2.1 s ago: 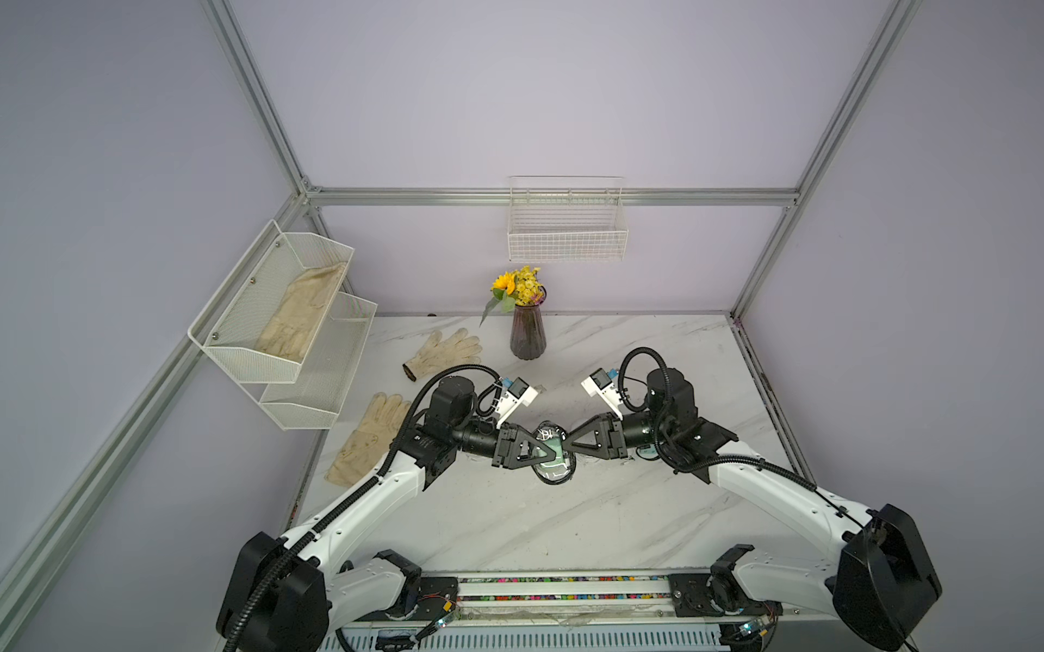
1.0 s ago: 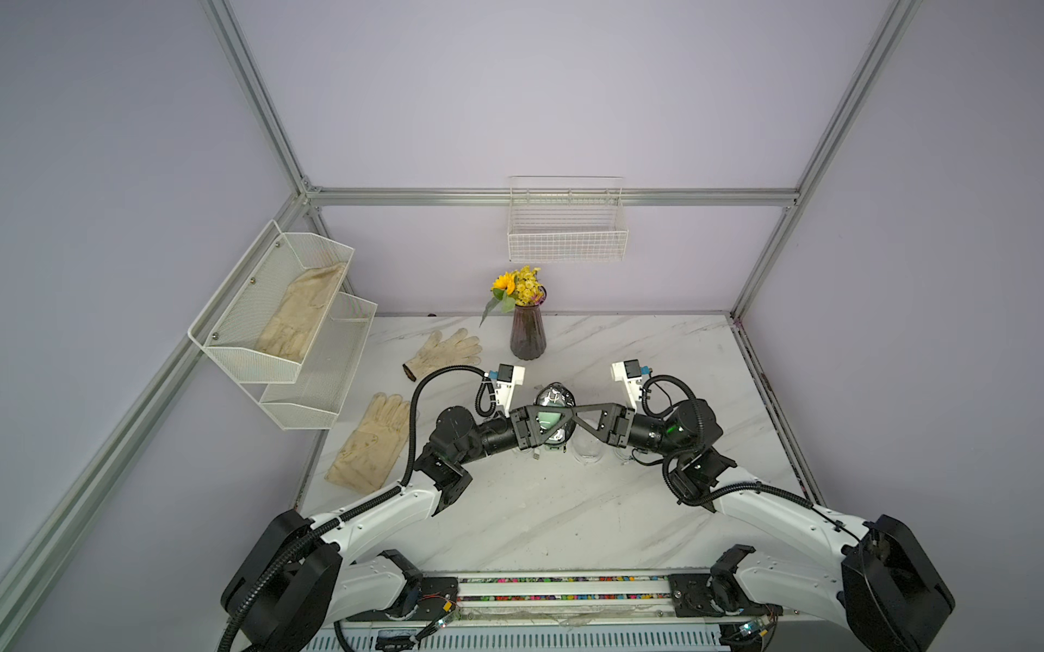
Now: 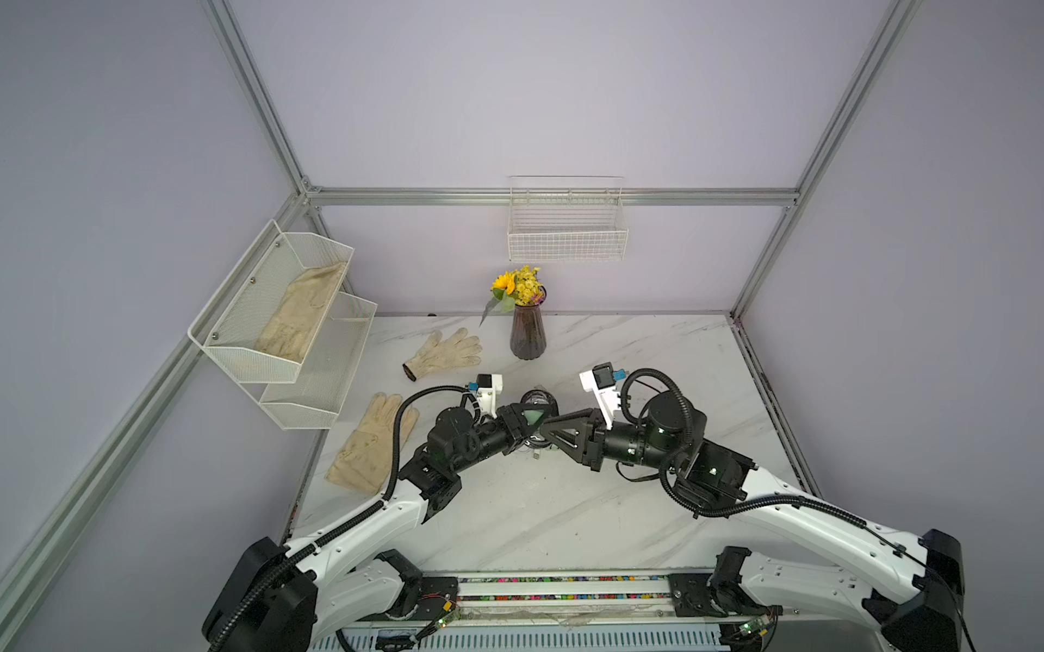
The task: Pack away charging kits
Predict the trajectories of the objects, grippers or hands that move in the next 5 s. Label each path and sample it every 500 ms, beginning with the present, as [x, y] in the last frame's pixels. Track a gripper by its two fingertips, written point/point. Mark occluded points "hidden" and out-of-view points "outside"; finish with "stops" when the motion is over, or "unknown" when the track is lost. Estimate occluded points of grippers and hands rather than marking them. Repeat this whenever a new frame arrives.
clear black-rimmed zip pouch with green charger: [538, 419] [532, 421] [528, 422] [529, 422] [530, 422] [527, 419] [522, 422] [524, 427] [525, 432] [527, 435] [538, 442]
robot's left gripper: [545, 413]/[549, 408] [539, 416]/[543, 409] [536, 417]/[540, 410] [537, 418]/[541, 410] [539, 418]/[543, 410] [536, 417]/[540, 410] [531, 418]/[535, 412] [534, 425]/[538, 421] [535, 431]/[539, 430] [538, 433]/[541, 434] [550, 440]/[552, 442]
robot's right gripper: [541, 429]/[545, 424] [543, 441]/[551, 435] [547, 452]/[557, 444] [544, 453]/[553, 446] [545, 448]/[546, 447] [549, 436]/[550, 435] [549, 438]/[550, 437] [550, 427]/[551, 426] [553, 416]/[554, 415] [546, 412]/[550, 407] [555, 419]/[565, 402]

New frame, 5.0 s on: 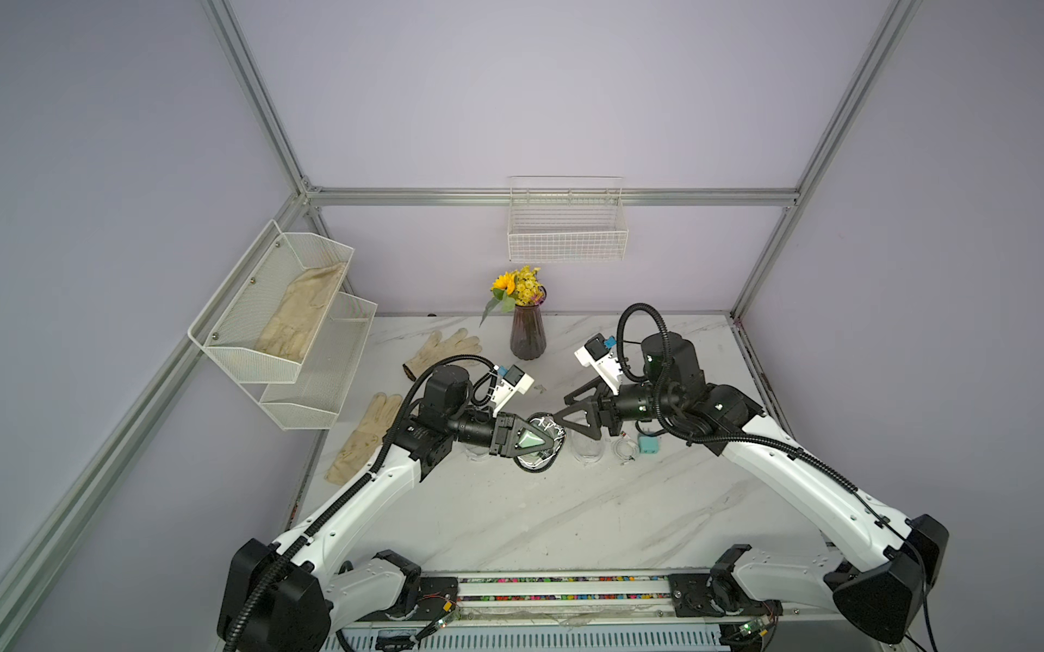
clear black-rimmed zip pouch with green charger: [538, 442] [543, 455] [543, 446] [546, 407] [543, 396] [532, 393] [527, 400] [522, 409] stops
robot's left gripper: [550, 440]/[552, 442] [555, 451]/[557, 454] [549, 432]/[559, 441] [549, 405]/[562, 409] [548, 389]/[557, 388] [546, 388]/[550, 387] [528, 407]/[532, 401] stops
robot's right gripper: [555, 419]/[565, 402] [554, 439]/[555, 433] [556, 426]/[556, 425] [572, 396]/[572, 396] [564, 395]/[564, 395] [565, 400]/[567, 401] [546, 396]/[555, 390] [540, 427]/[550, 418] [542, 429]/[553, 420] [541, 428]/[549, 422] [544, 420]/[545, 419]

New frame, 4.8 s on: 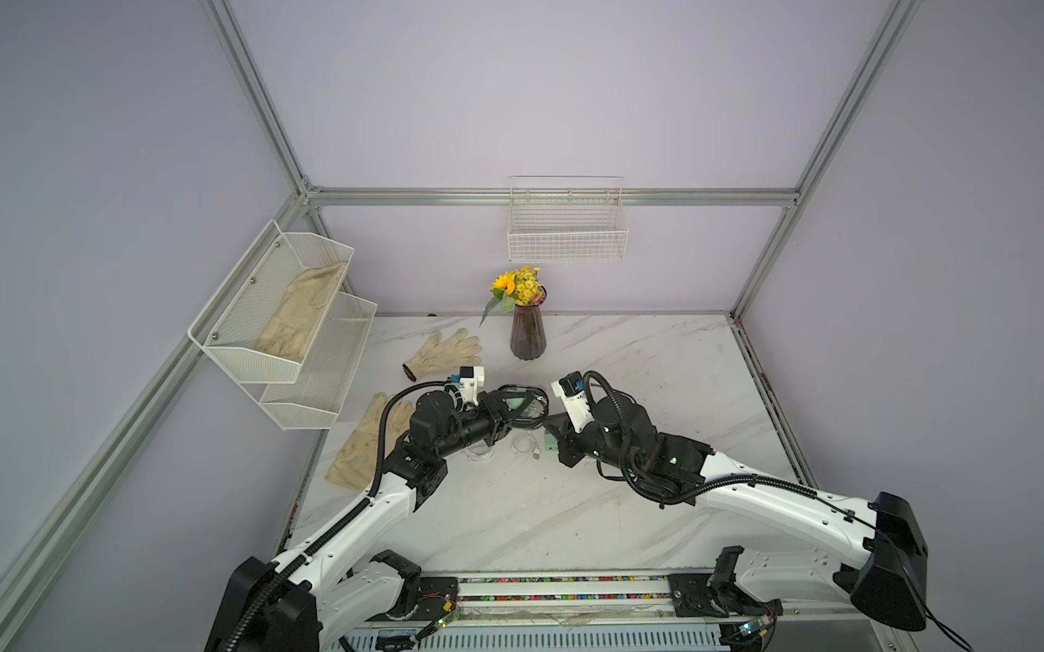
robot's right gripper: [542, 423]/[543, 422] [554, 414]/[555, 414] [549, 421]/[555, 415] [535, 428]/[545, 419] [535, 421]/[544, 411] [534, 418]/[537, 415] [541, 411]/[542, 410] [551, 403]/[553, 403] [545, 404]/[546, 403] [553, 402]/[554, 401] [554, 395]/[555, 393]

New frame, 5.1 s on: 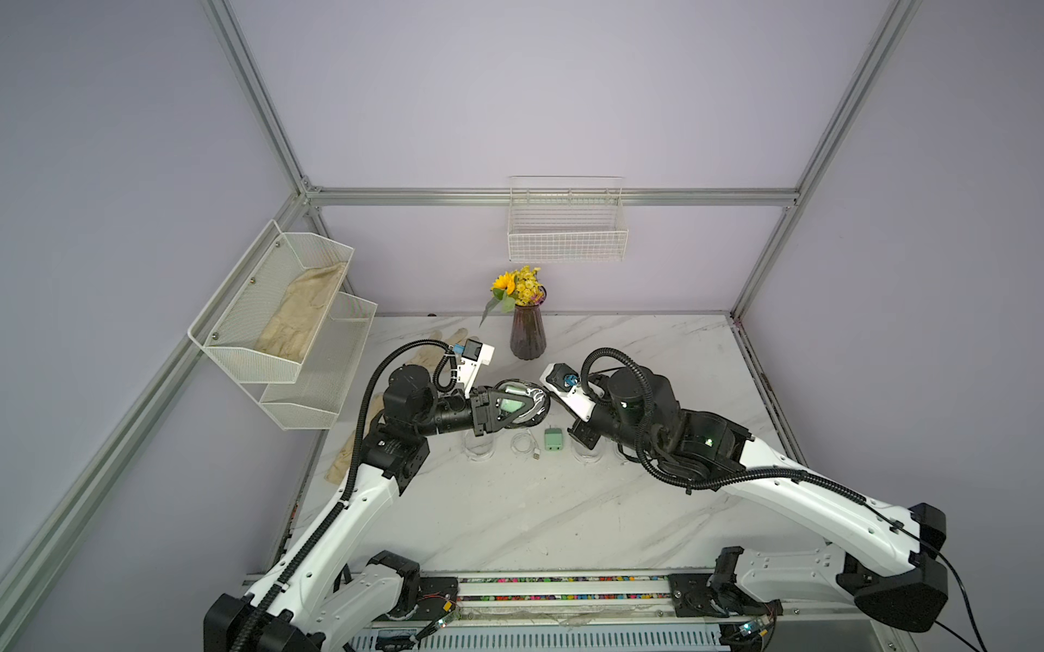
clear black-rimmed zip pouch with green charger: [520, 404] [522, 403] [528, 412] [539, 424] [545, 453] [545, 458] [537, 458] [537, 438] [537, 418] [537, 398] [527, 398]
robot's left gripper: [530, 405]/[533, 407] [533, 404]/[537, 408] [540, 417]/[544, 422] [550, 442]/[553, 448] [547, 456]/[551, 461] [546, 459]/[550, 464] [537, 435]/[546, 450] [540, 411]/[552, 415] [547, 399]/[554, 398] [546, 392]/[547, 390] [538, 396]/[538, 391]
robot's right gripper: [554, 392]/[555, 391] [552, 389]/[552, 388] [560, 396]/[561, 395] [550, 399]/[563, 375] [556, 427]/[570, 399] [552, 449]/[554, 440] [552, 442]/[552, 442] [563, 406]/[563, 405] [563, 401]/[563, 401] [560, 395]/[562, 394] [535, 417]/[543, 408]

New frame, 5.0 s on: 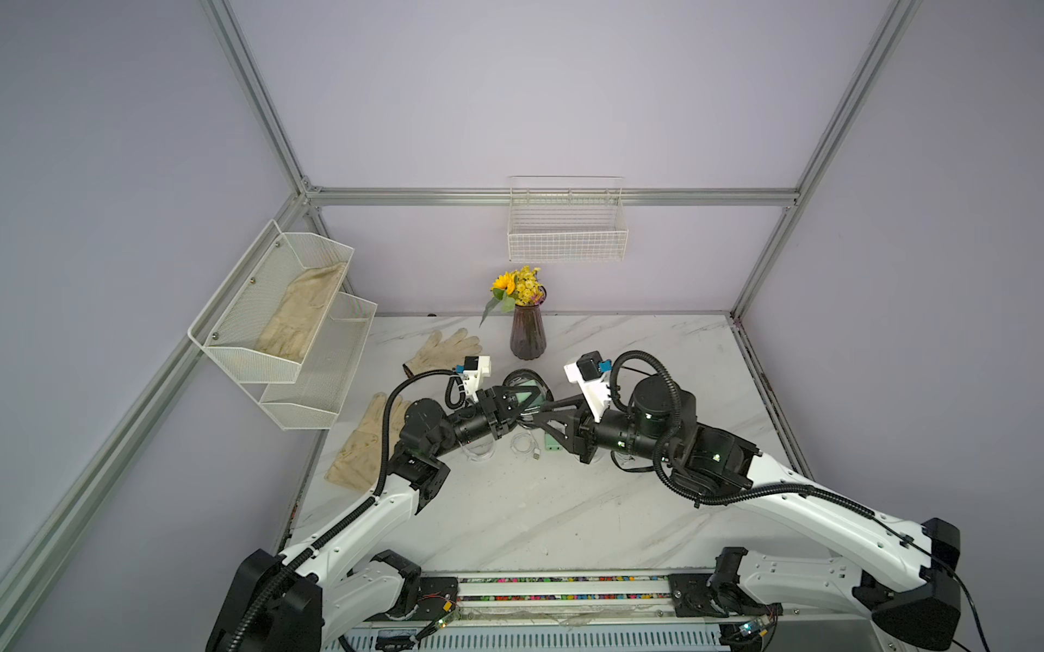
clear black-rimmed zip pouch with green charger: [527, 398] [527, 399] [527, 399] [526, 398] [524, 396] [524, 394] [519, 393] [517, 391] [517, 407] [517, 448] [524, 487]
robot's left gripper: [538, 396]/[538, 391] [538, 398]/[538, 391] [538, 397]/[539, 390] [539, 398]/[539, 390] [537, 396]/[537, 388] [536, 393]/[535, 387] [534, 395]/[534, 390] [531, 393]/[532, 390] [529, 397]/[532, 396] [526, 455]/[535, 450] [531, 487]/[539, 481]
robot's right gripper: [535, 417]/[543, 408] [550, 416]/[562, 402] [549, 421]/[560, 409] [545, 419]/[555, 409] [550, 411]/[551, 410] [557, 400]/[558, 399] [547, 396]/[548, 394] [546, 392]/[547, 391] [548, 394]/[556, 384] [561, 389]/[586, 370] [556, 394]/[581, 374]

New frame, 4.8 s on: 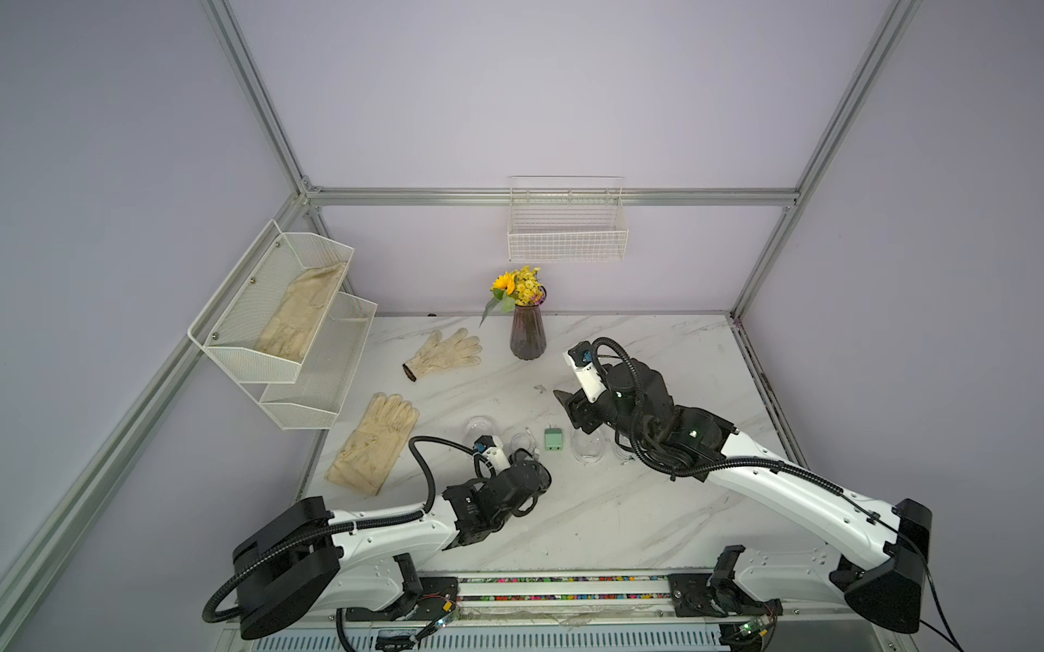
clear black-rimmed zip pouch with green charger: [524, 479] [524, 497] stops
robot's left gripper: [528, 472]/[537, 465] [515, 505]/[545, 481] [476, 525]/[514, 510] [566, 442]/[606, 447] [579, 427]/[609, 434] [585, 435]/[603, 440] [595, 435]/[595, 435] [595, 432]/[596, 432] [598, 445]/[599, 446] stops
robot's right gripper: [556, 392]/[581, 372] [555, 399]/[582, 379] [579, 377]/[607, 364] [657, 342]/[687, 345] [659, 356]/[686, 360] [656, 357]/[683, 361] [654, 363]/[678, 366] [633, 406]/[646, 409] [619, 445]/[633, 448] [627, 453]/[643, 459] [631, 444]/[639, 447]

